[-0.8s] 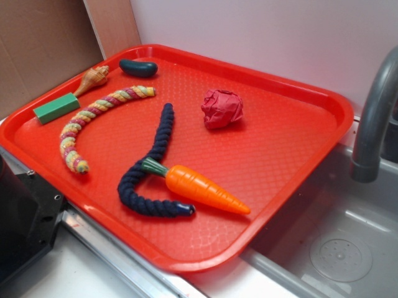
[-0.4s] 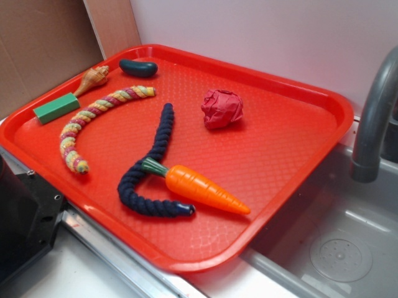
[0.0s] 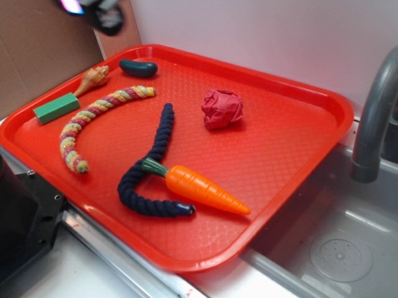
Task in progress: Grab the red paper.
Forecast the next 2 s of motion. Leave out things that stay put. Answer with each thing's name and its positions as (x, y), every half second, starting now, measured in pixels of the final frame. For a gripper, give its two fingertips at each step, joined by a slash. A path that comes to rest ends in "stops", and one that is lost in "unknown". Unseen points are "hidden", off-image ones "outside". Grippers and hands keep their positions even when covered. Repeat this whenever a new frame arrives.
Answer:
crumpled red paper: (222, 109) (222, 109) (233, 110) (234, 109) (196, 71)
robot's right gripper: (86, 18)/(115, 31) (176, 62)/(203, 81) (220, 108)/(243, 129) (234, 112)/(251, 126) (195, 84)/(216, 95)

